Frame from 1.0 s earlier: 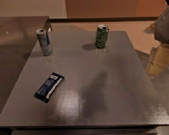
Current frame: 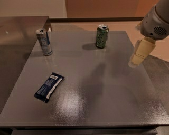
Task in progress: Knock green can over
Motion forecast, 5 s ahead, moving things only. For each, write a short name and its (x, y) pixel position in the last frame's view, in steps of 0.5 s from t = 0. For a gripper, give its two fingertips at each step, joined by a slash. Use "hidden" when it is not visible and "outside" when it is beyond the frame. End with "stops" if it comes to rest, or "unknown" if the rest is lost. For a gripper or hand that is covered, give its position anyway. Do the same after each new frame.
green can: (102, 37) (102, 37) (102, 37) (102, 37) (102, 37) (102, 37) (102, 36) (103, 36) (104, 35) (106, 34) (110, 38)
robot gripper: (133, 65)/(136, 28) (124, 56)/(131, 29) (116, 49)/(122, 29) (107, 44)/(112, 28) (100, 42)/(105, 28) (97, 40)/(102, 28) (97, 38)/(101, 30) (99, 36)/(100, 31) (99, 35)/(101, 31) (102, 35)/(103, 30) (106, 39)/(107, 34)

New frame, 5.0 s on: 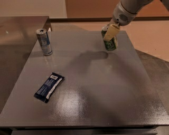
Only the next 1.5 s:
green can: (110, 38) (113, 45) (112, 50) (111, 50)
robot gripper: (106, 39)/(107, 34) (110, 47)/(110, 41) (110, 52)/(110, 46) (108, 52)/(109, 45)

